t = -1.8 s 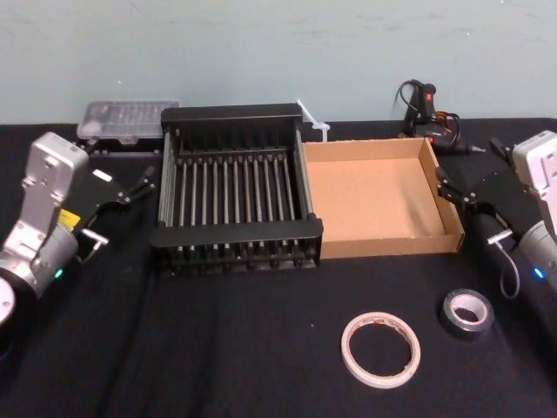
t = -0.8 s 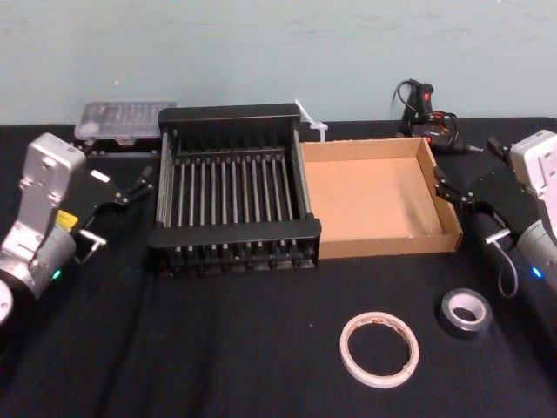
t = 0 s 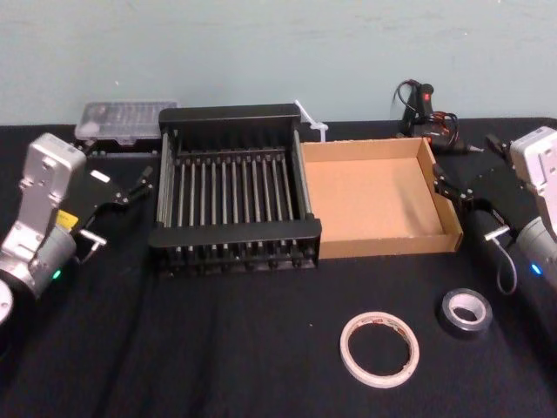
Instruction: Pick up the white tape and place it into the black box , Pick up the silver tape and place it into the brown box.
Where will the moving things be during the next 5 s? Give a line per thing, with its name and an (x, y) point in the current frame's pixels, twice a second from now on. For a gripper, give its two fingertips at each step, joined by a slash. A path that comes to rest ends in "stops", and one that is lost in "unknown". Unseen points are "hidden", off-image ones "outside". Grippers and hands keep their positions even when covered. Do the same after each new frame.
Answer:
robot's right gripper: (444, 166)/(495, 141) (439, 170)/(490, 144) (446, 180)/(497, 150) (453, 204)/(503, 172) (465, 235)/(514, 203) (480, 267)/(526, 233) (475, 287)/(519, 256) (469, 298)/(512, 269) (466, 301)/(509, 273) stops

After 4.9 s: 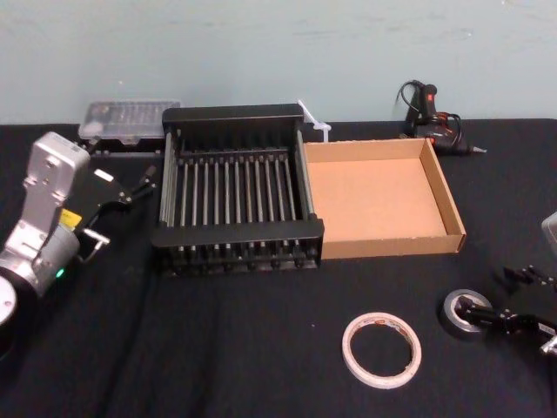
silver tape roll: (466, 313) (468, 309) (470, 304) (470, 302) (467, 298) (460, 262) (446, 237) (432, 211) (426, 211) (422, 218) (425, 218)
robot's right gripper: (466, 301)/(508, 274) (474, 295)/(499, 279) (486, 290)/(492, 285) (486, 290)/(492, 286) (483, 283)/(489, 278) (474, 245)/(481, 240) (466, 210)/(473, 206) (450, 195)/(457, 191) (440, 189)/(446, 185) (438, 189)/(448, 184) (426, 194)/(457, 178)

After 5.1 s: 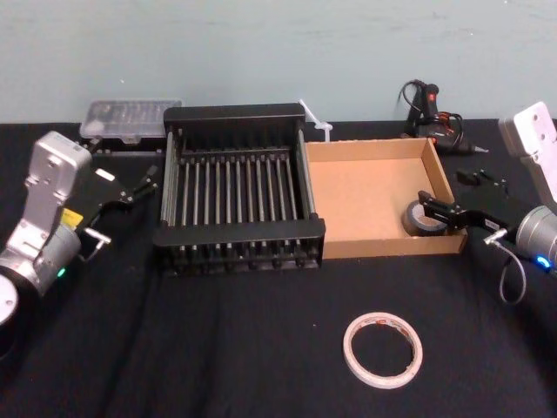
robot's right gripper: (425, 195)/(459, 178) (419, 199)/(462, 176) (419, 215)/(461, 188) (411, 253)/(450, 221) (400, 295)/(436, 260) (396, 317)/(429, 280) (391, 327)/(422, 288) (388, 335)/(419, 296) (388, 339)/(418, 300) (387, 340)/(417, 301) (381, 344)/(410, 303)

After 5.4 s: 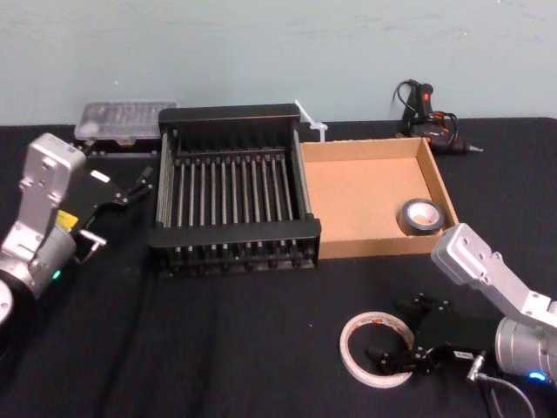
white tape roll: (380, 350) (380, 350) (380, 350) (380, 350) (379, 353) (378, 356) (377, 360) (379, 361) (381, 360) (384, 337) (383, 295)
robot's right gripper: (377, 350)/(405, 308) (377, 351)/(404, 310) (377, 351)/(404, 310) (377, 351)/(404, 310) (380, 345)/(399, 315) (383, 340)/(397, 319) (389, 335)/(395, 325) (391, 333)/(395, 328) (391, 331)/(395, 326) (397, 308)/(400, 303) (402, 268)/(406, 264)

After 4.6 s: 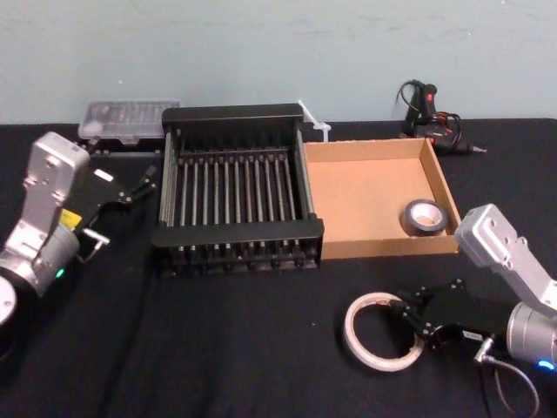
white tape roll: (385, 332) (383, 286) (366, 242) (344, 205) (307, 190) (281, 179) (268, 172) (265, 189) (265, 203) stops
robot's right gripper: (398, 303)/(402, 298) (402, 259)/(406, 254) (396, 209)/(401, 205) (365, 178)/(370, 174) (326, 164)/(331, 160) (301, 152)/(305, 148) (286, 146)/(290, 142) (286, 147)/(291, 141) (276, 154)/(297, 134) (270, 162)/(304, 127) (283, 152)/(319, 117)

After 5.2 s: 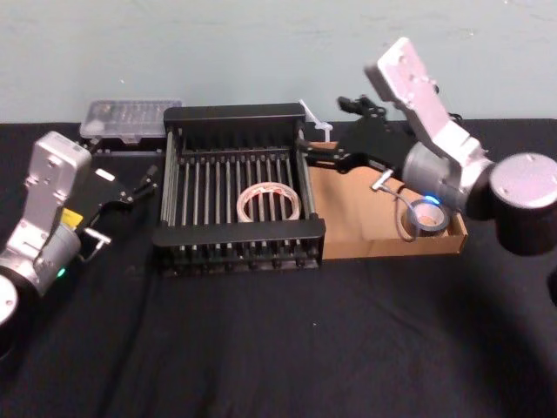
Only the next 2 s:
robot's right gripper: (306, 140)/(346, 104) (382, 167)/(430, 135) (412, 196)/(464, 166) stops

